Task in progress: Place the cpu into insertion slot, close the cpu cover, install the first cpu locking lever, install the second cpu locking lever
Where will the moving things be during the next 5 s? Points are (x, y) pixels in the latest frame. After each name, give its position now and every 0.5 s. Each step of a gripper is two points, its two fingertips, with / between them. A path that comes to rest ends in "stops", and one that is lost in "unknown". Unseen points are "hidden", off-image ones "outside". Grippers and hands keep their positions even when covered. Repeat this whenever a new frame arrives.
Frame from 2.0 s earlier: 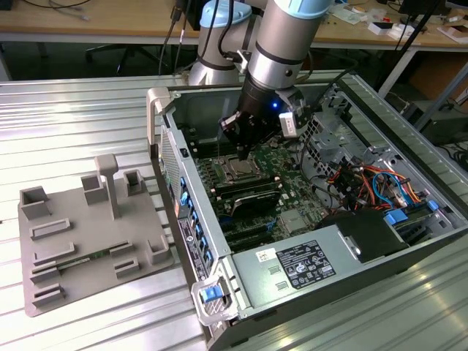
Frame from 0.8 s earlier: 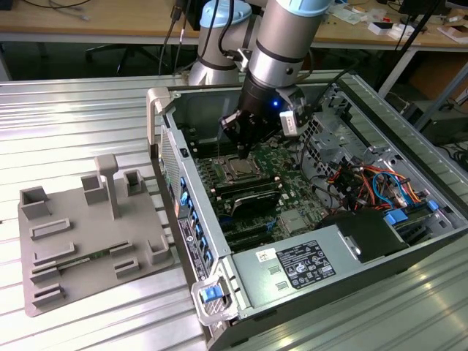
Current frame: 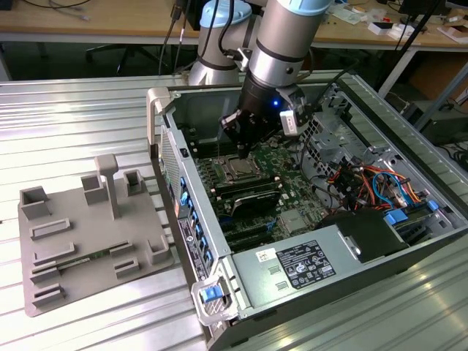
gripper: (244, 153)/(244, 153) (244, 152)/(243, 152) (243, 152)/(242, 152) (243, 152)/(243, 152) (242, 152)/(242, 152) (242, 152)/(242, 152) (240, 151)/(239, 151) (237, 151)/(237, 151) (235, 151)/(234, 151) stops

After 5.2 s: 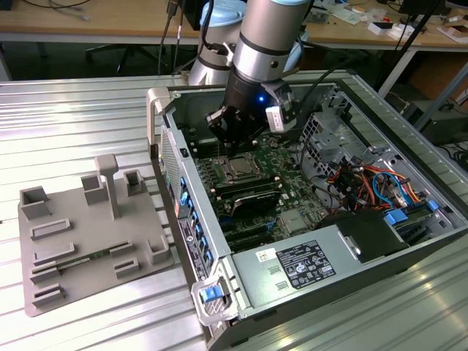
gripper: (232, 151)/(232, 152) (231, 152)/(230, 152) (229, 152)/(229, 152) (228, 152)/(228, 152) (227, 152)/(227, 152) (227, 152)/(226, 152) (226, 152)/(226, 153) (226, 153)/(225, 153) (225, 153)/(225, 153) stops

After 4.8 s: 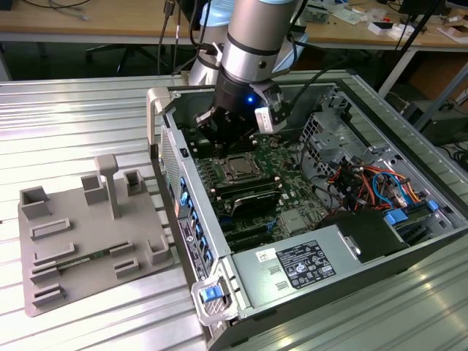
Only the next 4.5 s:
gripper: (222, 153)/(222, 153) (220, 150)/(220, 150) (219, 148)/(219, 148) (219, 147)/(218, 147) (218, 147)/(218, 147) (217, 145)/(217, 145) (215, 143)/(215, 143) (213, 139)/(213, 139) stops

